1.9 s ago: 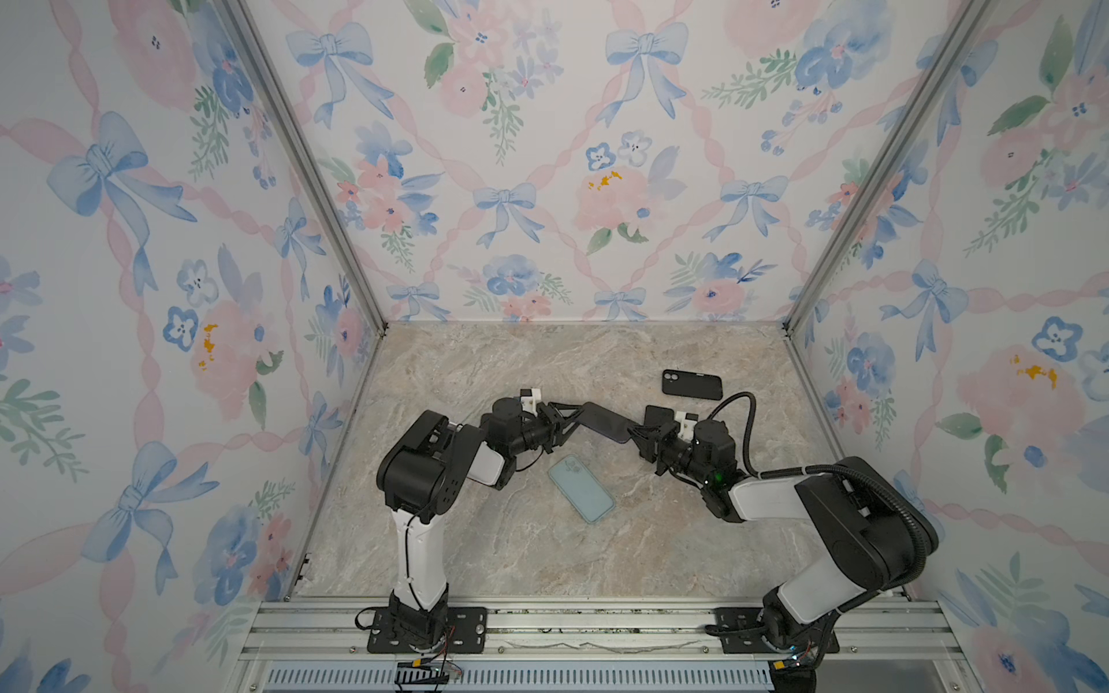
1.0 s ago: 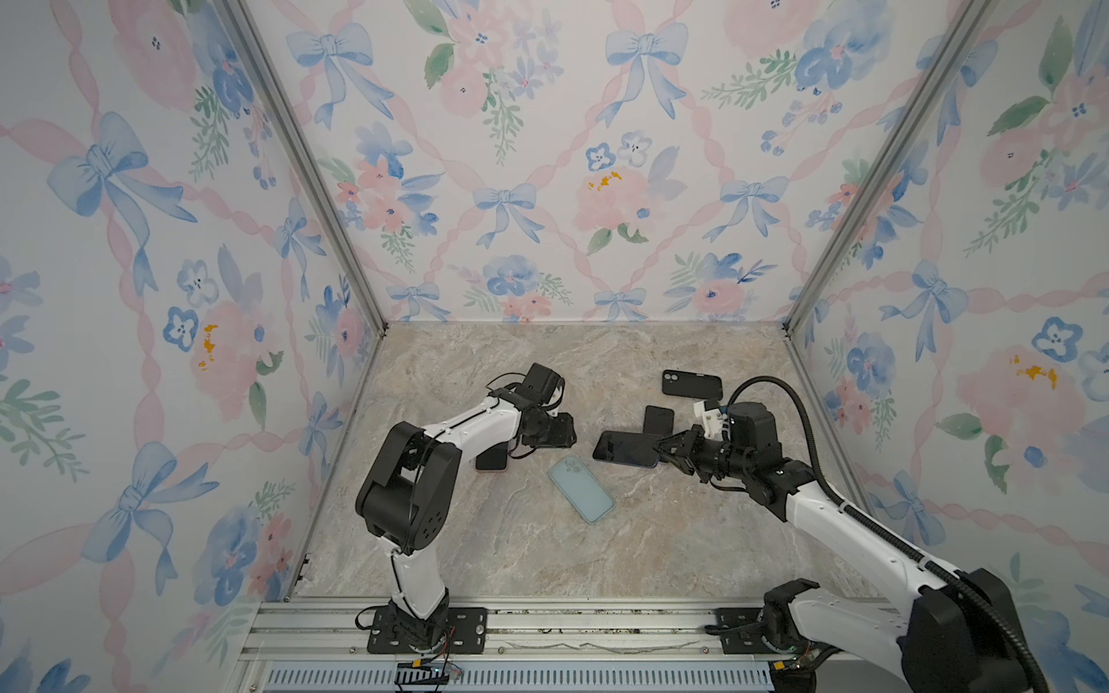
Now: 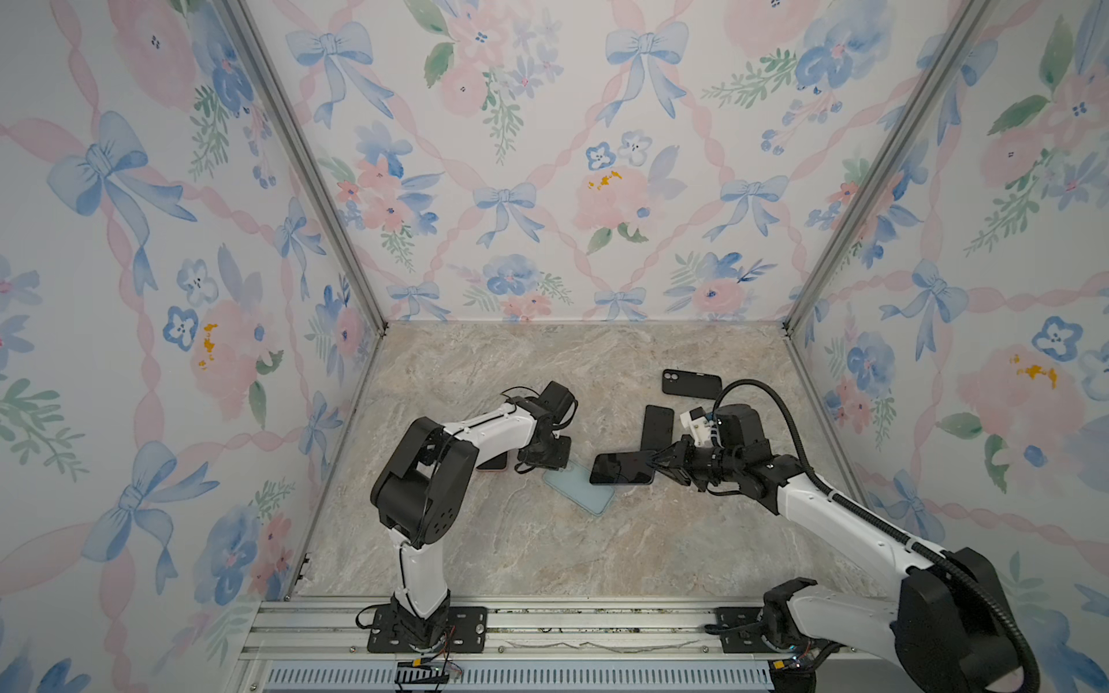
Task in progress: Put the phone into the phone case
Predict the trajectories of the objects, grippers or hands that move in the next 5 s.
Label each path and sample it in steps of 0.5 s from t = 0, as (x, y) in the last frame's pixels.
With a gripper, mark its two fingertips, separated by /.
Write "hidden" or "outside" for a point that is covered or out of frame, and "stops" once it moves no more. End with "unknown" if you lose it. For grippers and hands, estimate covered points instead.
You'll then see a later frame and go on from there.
black phone: (622, 468) (600, 471) (589, 474) (587, 476) (586, 476) (582, 475) (582, 475) (580, 475) (584, 480) (593, 484) (594, 485)
robot's left gripper: (549, 463)/(557, 465) (544, 466)/(555, 464) (544, 470)/(558, 465) (543, 476)/(556, 470) (547, 477)/(559, 472) (548, 480)/(559, 475) (549, 480)/(558, 476) (548, 481)/(558, 476) (550, 482)/(560, 478) (549, 487)/(558, 483) (557, 492)/(564, 490)
robot's right gripper: (647, 461)/(648, 463) (620, 465)/(622, 467) (609, 465)/(610, 467) (610, 471)/(611, 473) (612, 468)/(613, 470) (607, 468)/(609, 470) (608, 471)/(609, 472) (606, 472)/(607, 474) (604, 478)/(611, 483) (611, 478)/(632, 485) (614, 486)/(637, 490)

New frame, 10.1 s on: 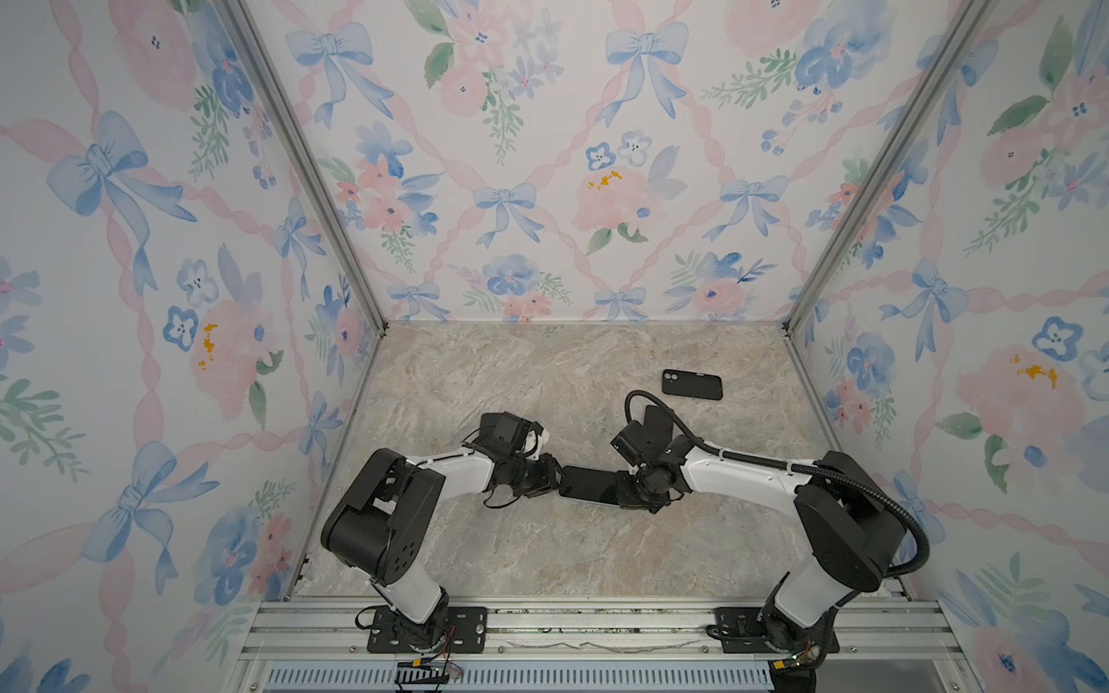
robot's left gripper: (560, 487)/(571, 483) (559, 506)/(575, 502) (564, 505)/(579, 500) (567, 487)/(580, 481) (571, 482)/(584, 477) (580, 498)/(592, 493) (581, 498)/(592, 494) (581, 498)/(592, 494) (580, 508)/(592, 503) stops
robot's right gripper: (622, 503)/(628, 503) (608, 484)/(624, 478) (604, 477)/(622, 469) (605, 490)/(618, 485) (613, 500)/(622, 498) (617, 507)/(622, 506) stops

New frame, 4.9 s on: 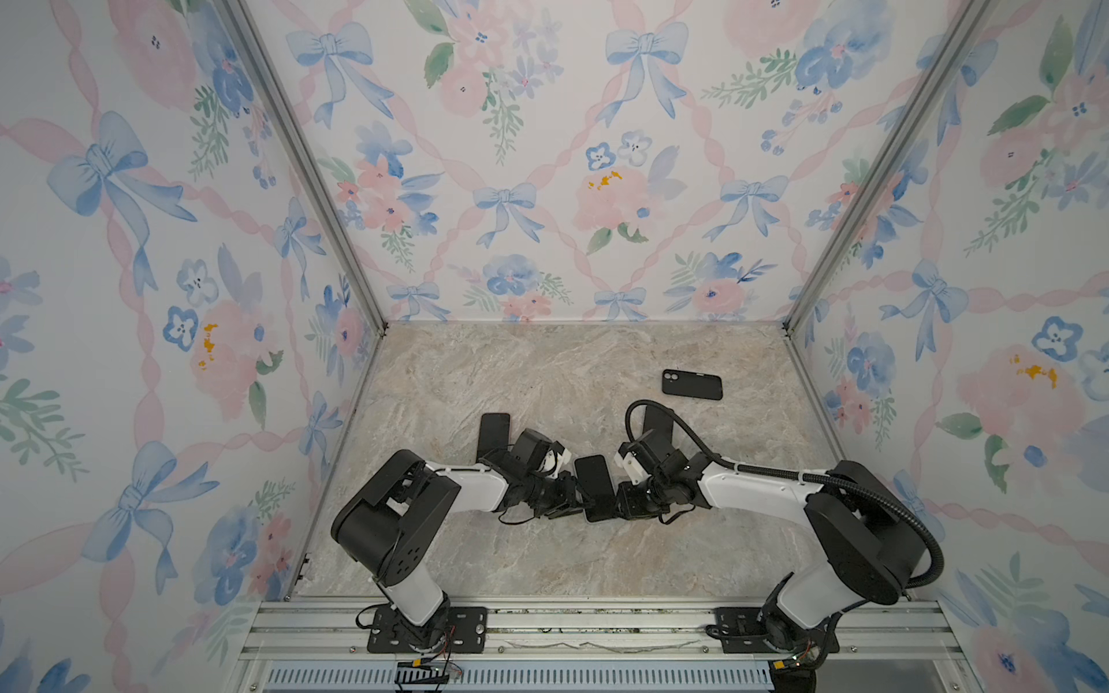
robot's left gripper: (583, 510)/(594, 505) (581, 509)/(592, 504) (569, 487)/(580, 481) (575, 478)/(585, 472) (576, 477)/(586, 471) (576, 477)/(586, 471) (572, 477)/(584, 471) (555, 497)/(578, 489) (557, 500)/(580, 493) (565, 483)/(594, 480) (570, 483)/(602, 481)
robot's right gripper: (612, 512)/(620, 511) (611, 511)/(622, 510) (604, 471)/(616, 471) (598, 462)/(609, 463) (599, 462)/(606, 463) (601, 460)/(605, 461) (601, 462)/(608, 463) (608, 499)/(627, 498) (603, 513)/(619, 513) (618, 481)/(652, 474) (642, 477)/(681, 471)

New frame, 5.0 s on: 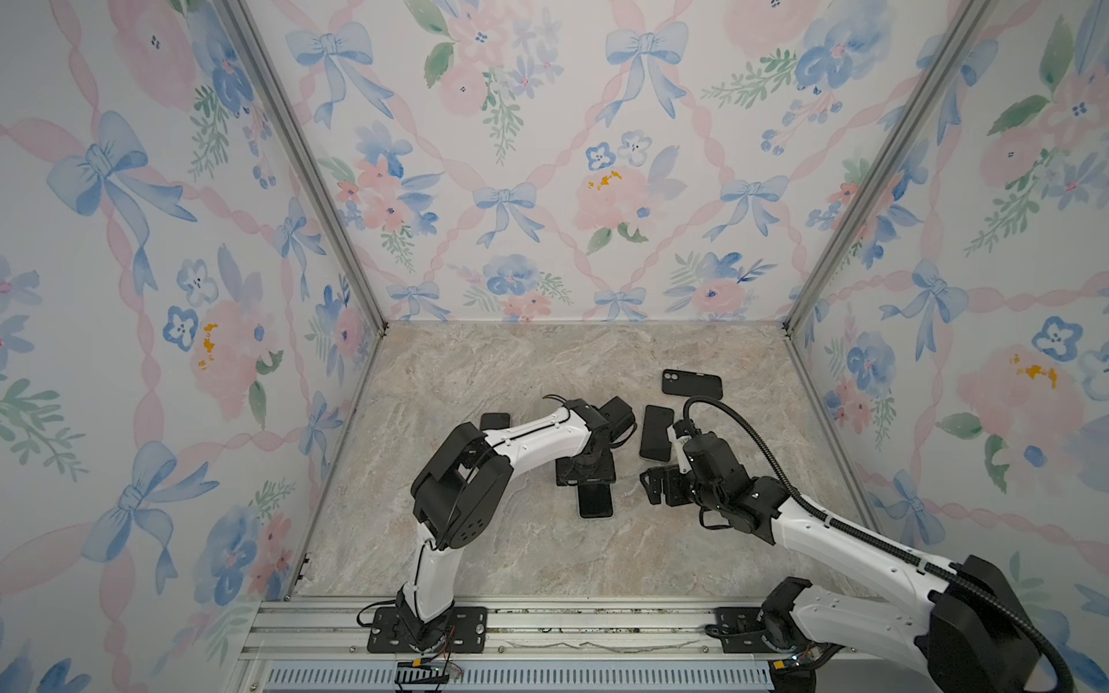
black phone: (594, 485) (594, 485) (594, 485) (588, 481) (551, 451) (533, 439) stops
light blue phone case: (594, 487) (594, 487) (594, 487) (588, 482) (551, 453) (533, 440) stops
robot's left gripper: (570, 483)/(602, 481) (573, 488)/(610, 485) (575, 489)/(612, 486) (575, 485)/(605, 484) (535, 452)/(564, 452) (517, 440)/(546, 440) stops
robot's right gripper: (642, 477)/(681, 471) (640, 478)/(678, 473) (638, 481)/(675, 475) (638, 483)/(675, 477) (627, 479)/(664, 473) (617, 472)/(654, 465) stops

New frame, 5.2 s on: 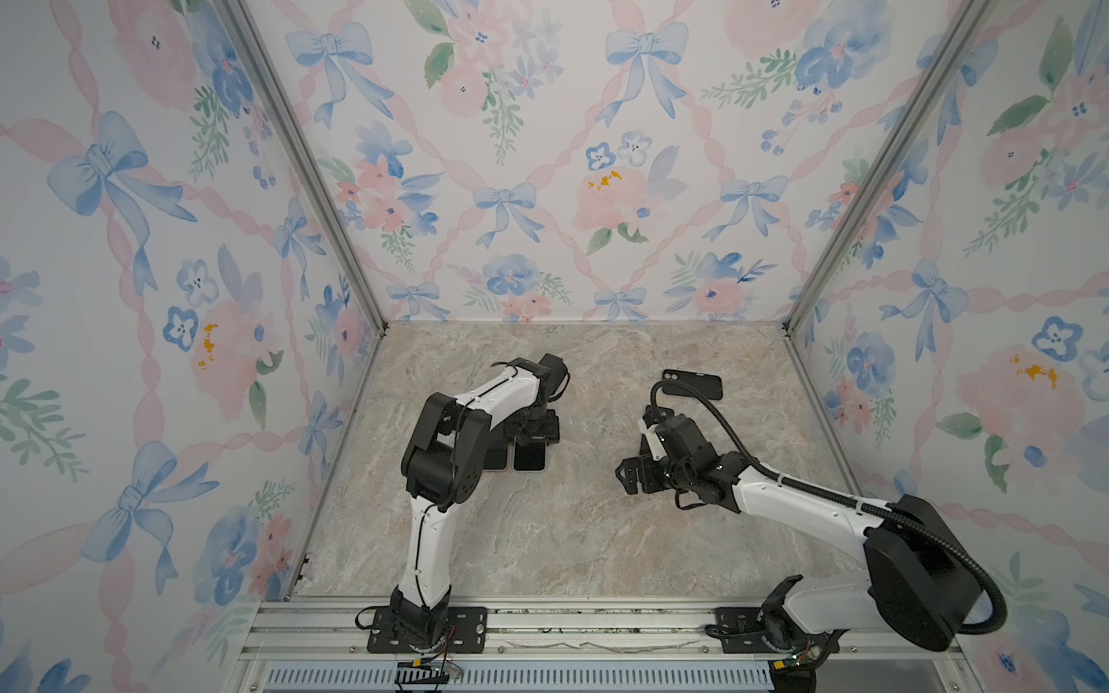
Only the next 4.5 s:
robot's left gripper: (516, 444)/(548, 444) (520, 435)/(552, 435) (515, 453)/(558, 454) (540, 458)/(581, 459) (571, 460)/(609, 462) (590, 459)/(624, 460) (594, 454)/(626, 453) (596, 454)/(627, 453) (593, 457)/(624, 457) (590, 461)/(622, 460)
robot's right gripper: (617, 473)/(654, 466) (625, 474)/(663, 466) (653, 456)/(691, 451) (657, 440)/(692, 440) (657, 421)/(688, 417) (690, 376)/(717, 375) (682, 370)/(711, 370) (686, 377)/(706, 377) (694, 392)/(704, 392) (697, 395)/(699, 395)

